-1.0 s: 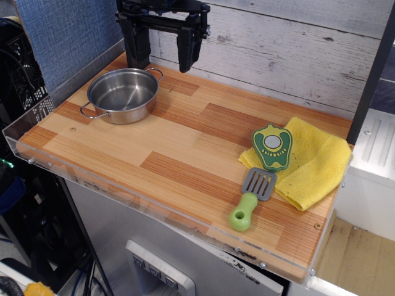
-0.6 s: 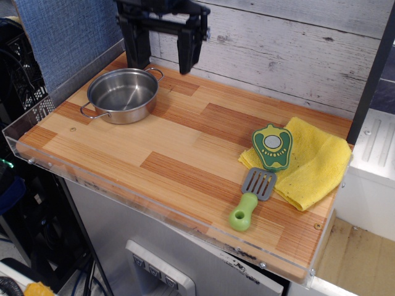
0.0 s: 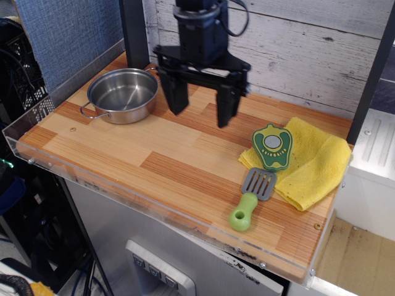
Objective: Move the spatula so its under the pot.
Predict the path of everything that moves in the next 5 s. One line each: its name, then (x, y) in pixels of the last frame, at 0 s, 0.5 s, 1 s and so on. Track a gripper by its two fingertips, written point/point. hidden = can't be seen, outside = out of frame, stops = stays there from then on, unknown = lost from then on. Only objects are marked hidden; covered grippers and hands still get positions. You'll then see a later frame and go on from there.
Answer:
green-handled grey spatula: (252, 198) (252, 198) (252, 198) (252, 198) (252, 198) (250, 201) (246, 201) (219, 162) (175, 132) (143, 126) (123, 128)
black robot gripper: (176, 115)/(222, 128) (194, 150)/(242, 165) (202, 181)/(251, 201) (217, 203)/(266, 227) (228, 212)/(272, 234) (230, 215)/(260, 230) (228, 214)/(249, 226) (204, 175)/(225, 186) (161, 146)/(181, 155) (129, 139)/(148, 148) (107, 140)/(126, 149)

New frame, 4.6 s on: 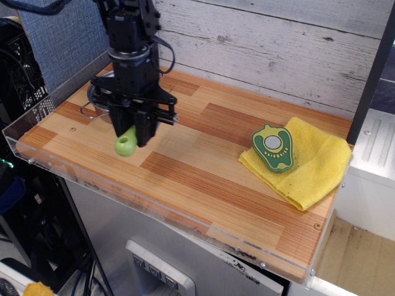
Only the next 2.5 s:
green-handled grey spatula: (137, 125) (119, 128) (113, 134) (126, 140) (128, 146) (128, 146)
black robot gripper: (122, 138)/(141, 147) (103, 140)/(122, 149) (98, 143)/(115, 153) (112, 149)/(129, 159) (110, 151)/(130, 161) (102, 116)/(137, 133)

